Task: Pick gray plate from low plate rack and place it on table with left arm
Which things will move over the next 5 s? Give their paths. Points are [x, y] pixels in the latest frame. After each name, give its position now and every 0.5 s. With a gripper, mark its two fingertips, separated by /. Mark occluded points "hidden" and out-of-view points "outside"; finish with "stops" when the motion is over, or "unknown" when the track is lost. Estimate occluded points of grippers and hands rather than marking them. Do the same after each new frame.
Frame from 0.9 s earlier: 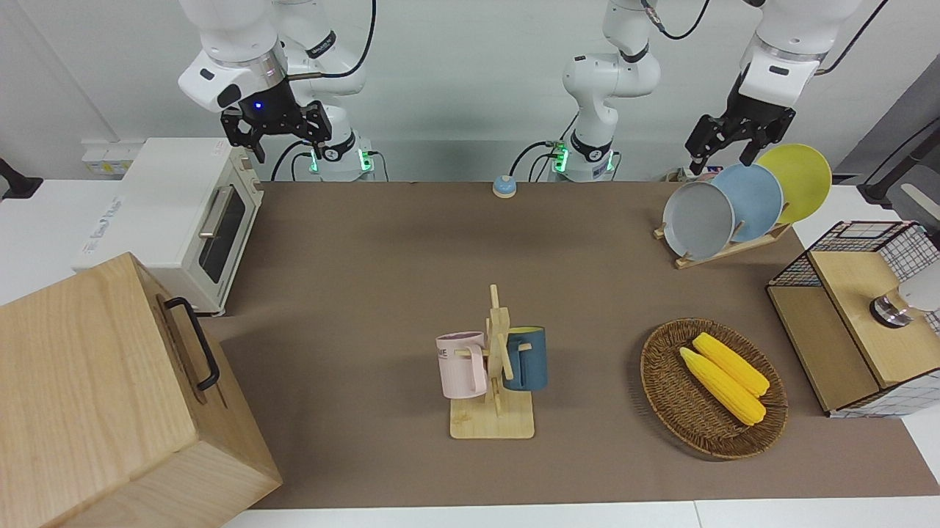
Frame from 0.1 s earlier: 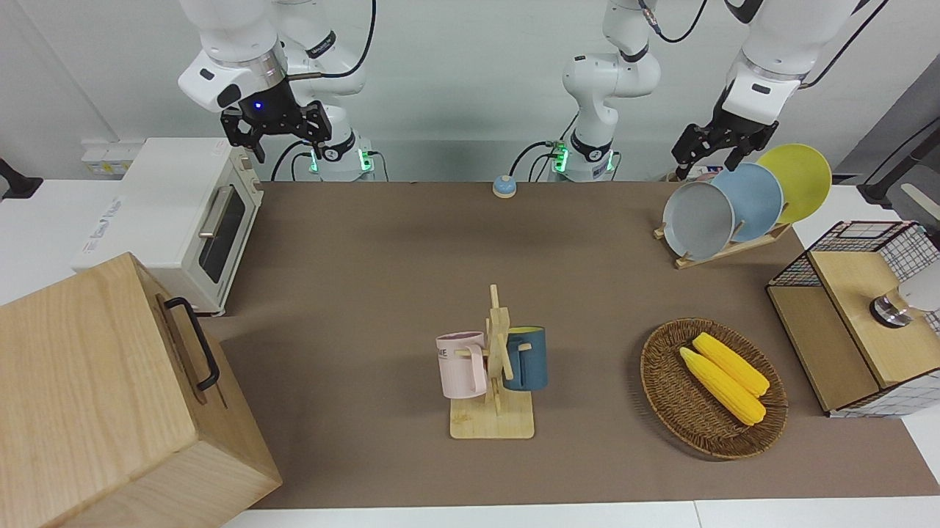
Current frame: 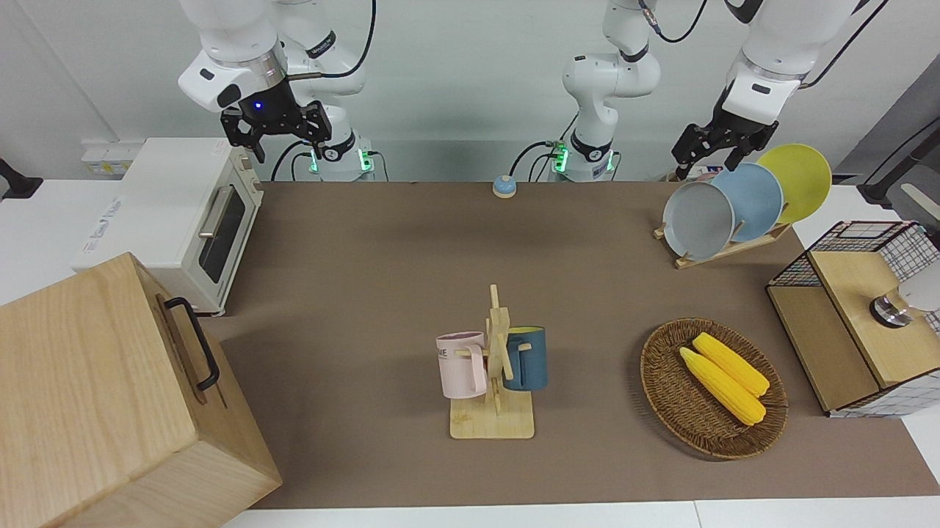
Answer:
gray plate: [699, 220] [699, 220] [699, 220] [699, 220] [699, 220] [700, 219] [703, 216] [706, 212] [674, 207] [633, 209] [611, 228]
right gripper: [680, 179]/[728, 172] [682, 180]/[729, 172] [683, 180]/[729, 168] [715, 203]/[751, 185] [711, 213]/[743, 195] [704, 217]/[731, 201] [713, 210]/[731, 199] [722, 204]/[731, 198] [694, 199]/[699, 194] [655, 201]/[659, 197] [631, 220]/[636, 216]

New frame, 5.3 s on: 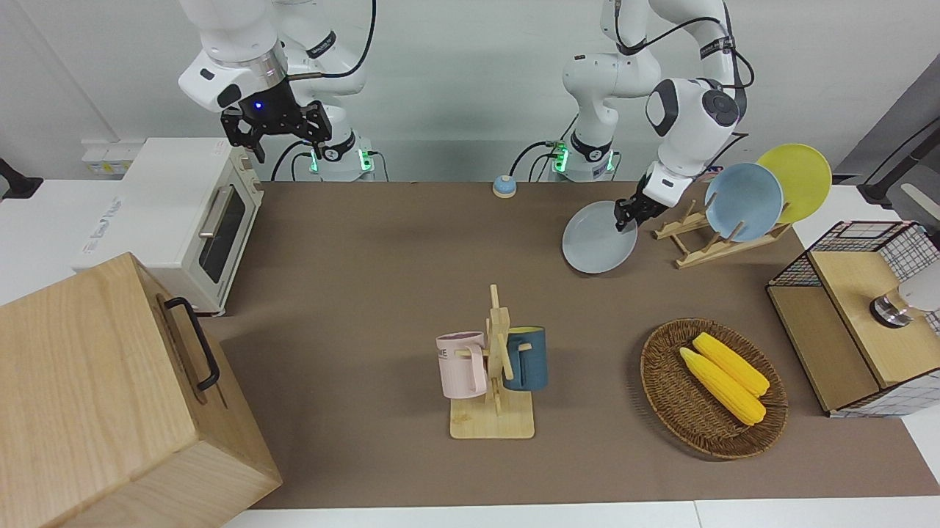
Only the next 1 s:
right gripper: [618, 230]/[624, 226] [616, 230]/[630, 228] [626, 219]/[656, 215]

